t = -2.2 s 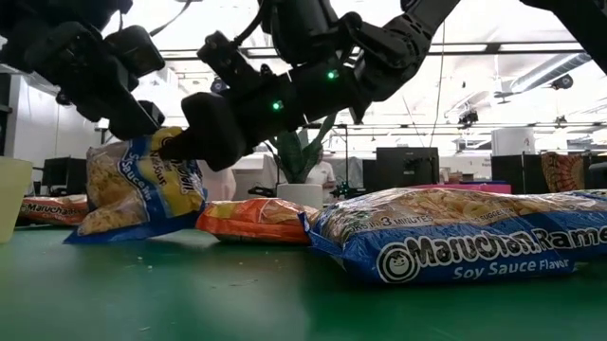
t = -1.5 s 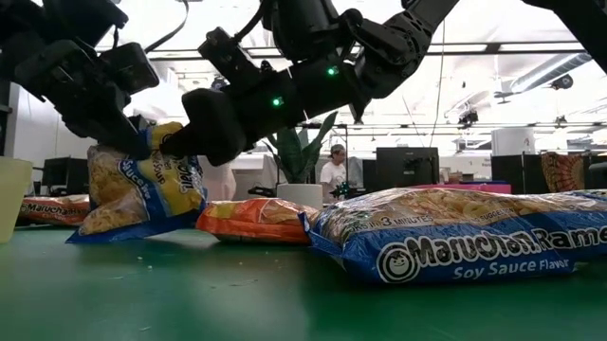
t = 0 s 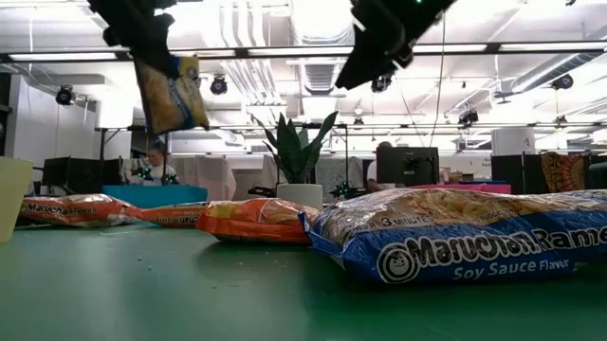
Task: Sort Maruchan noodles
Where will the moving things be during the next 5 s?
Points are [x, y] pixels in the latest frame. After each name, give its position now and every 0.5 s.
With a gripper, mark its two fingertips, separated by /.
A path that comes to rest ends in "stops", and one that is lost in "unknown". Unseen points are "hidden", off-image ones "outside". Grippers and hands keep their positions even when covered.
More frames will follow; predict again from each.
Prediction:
blue soy sauce ramen packet: [171, 93] [174, 128] [177, 159] [180, 170] [187, 178] [193, 181] [194, 181] [174, 190] hidden hidden hidden
robot's left gripper: [176, 77]/[176, 77] [160, 120]/[160, 120] [179, 148]/[179, 148] [187, 162]/[187, 162] [197, 172]/[198, 172] [200, 172]/[210, 171] [200, 151]/[214, 148] [221, 108]/[226, 102] [216, 55]/[204, 45] [235, 44]/[225, 37] [231, 65]/[219, 59]
robot's right gripper: [340, 89]/[348, 90] [357, 86]/[367, 88] [362, 87]/[371, 89] [362, 87]/[371, 89] [362, 88]/[371, 89] [362, 88]/[371, 89] [362, 88]/[371, 89] [362, 94]/[371, 101] [370, 110]/[379, 123] [359, 86]/[368, 102] [360, 91]/[371, 107]

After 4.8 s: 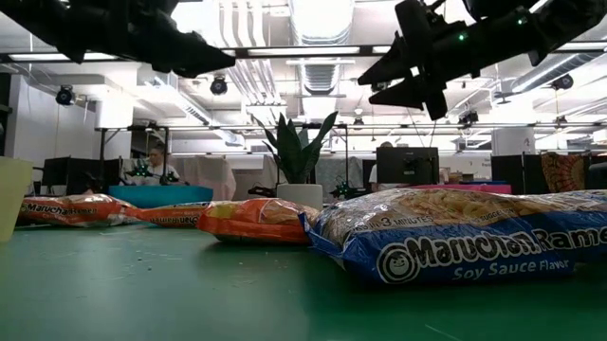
robot's left gripper: [232, 61]/[221, 55] [232, 71]/[223, 65] [232, 74]/[223, 69] [232, 74]/[223, 69] [232, 74]/[223, 69] [232, 74]/[223, 69] [232, 74]/[223, 69] [232, 73]/[224, 66] [232, 72]/[226, 60] [251, 65]/[246, 47] [292, 129]/[292, 117]
robot's right gripper: [358, 85]/[368, 101] [361, 92]/[372, 108] [344, 93]/[355, 108] [318, 41]/[324, 45] [329, 94]/[329, 94] [399, 128]/[399, 128] [396, 207]/[396, 207] [352, 181]/[352, 181] [390, 151]/[390, 151] [381, 157]/[381, 157] [396, 163]/[396, 163]

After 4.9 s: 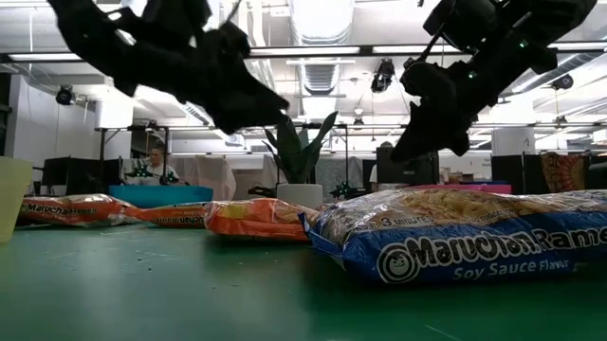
red ramen packet: hidden hidden hidden hidden hidden hidden hidden hidden [352, 201] [347, 197] [356, 167]
robot's left gripper: [287, 119]/[286, 106] [303, 145]/[304, 136] [303, 153]/[304, 145] [312, 165]/[315, 158] [319, 194]/[320, 193] [312, 213]/[312, 214] [312, 224]/[312, 224] [311, 225]/[311, 225] [312, 224]/[312, 224] [310, 217]/[310, 217] [278, 116]/[278, 116]
robot's right gripper: [394, 162]/[394, 162] [392, 161]/[396, 164] [383, 151]/[406, 169] [390, 174]/[414, 186] [389, 181]/[413, 196] [392, 184]/[417, 200] [380, 200]/[405, 216] [352, 199]/[373, 219] [347, 189]/[357, 202] [351, 192]/[352, 194] [354, 127]/[354, 128]

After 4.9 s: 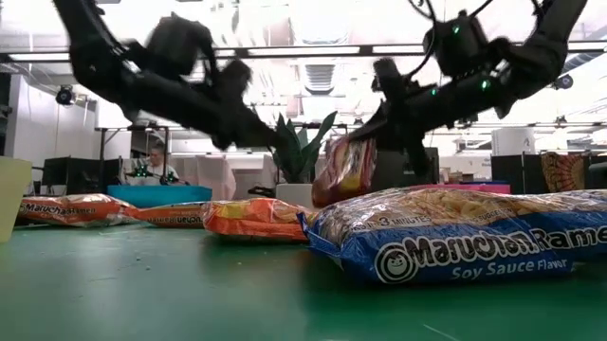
red ramen packet: [344, 171] [401, 149] [424, 152] [425, 172] [425, 187] stops
orange ramen packet: [177, 215] [177, 215] [177, 215] [177, 215] [177, 215] [177, 215] [177, 215] [179, 215] [188, 214] [239, 213] [254, 213]
robot's left gripper: [287, 141]/[287, 141] [251, 71]/[251, 71] [252, 45]/[252, 45] [252, 46]/[252, 46] [252, 49]/[252, 49] [252, 51]/[252, 51] [252, 63]/[252, 63] [240, 150]/[240, 150] [200, 199]/[200, 199] [267, 190]/[267, 190] [226, 193]/[226, 193]
robot's right gripper: [350, 140]/[351, 141] [405, 105]/[406, 105] [430, 139]/[431, 139] [419, 161]/[421, 160] [420, 186]/[422, 185] [406, 177]/[419, 176] [388, 131]/[404, 137] [374, 124]/[385, 131] [369, 130]/[380, 136] [367, 127]/[380, 136] [366, 137]/[385, 156]

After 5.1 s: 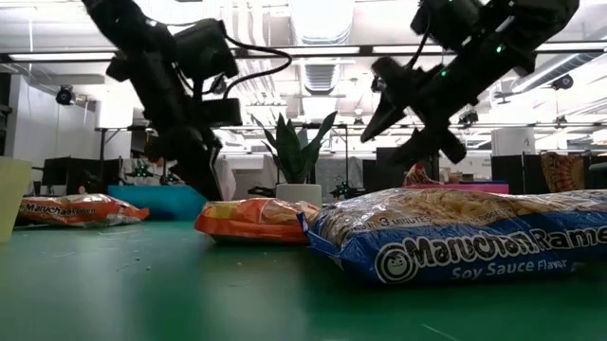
orange ramen packet: [254, 213] [254, 213] [257, 208] [260, 204] [261, 199] [241, 168] [201, 106] [119, 56] [45, 83] [10, 123] [6, 139]
robot's left gripper: [220, 201]/[220, 201] [214, 219]/[214, 219] [216, 225]/[216, 225] [217, 224]/[217, 224] [220, 212]/[220, 212] [213, 106]/[213, 106] [183, 19]/[183, 19] [165, 3]/[165, 3] outside stops
robot's right gripper: [361, 146]/[384, 166] [322, 186]/[351, 210] [290, 199]/[318, 222] [245, 186]/[268, 217] [253, 198]/[260, 207] [249, 153]/[253, 159] [217, 89]/[221, 96] [139, 32]/[146, 40] [54, 61]/[66, 67] outside/[10, 82] outside/[6, 104]

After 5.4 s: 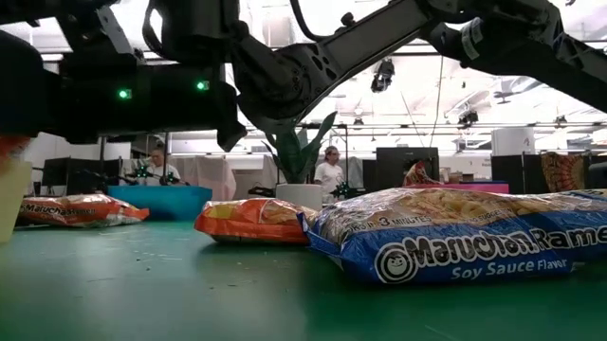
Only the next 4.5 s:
robot's left gripper: outside outside outside outside [160, 10]/[160, 10] [184, 34]/[184, 34] [214, 57]/[214, 57] [229, 95]/[229, 95] [242, 83]/[242, 83] [261, 52]/[261, 52]
robot's right gripper: outside outside outside [84, 72]/[89, 73] [170, 101]/[170, 100] [222, 69]/[223, 69] [281, 107]/[282, 108] [306, 91]/[307, 92] [305, 92]/[306, 93] [314, 88]/[316, 88]

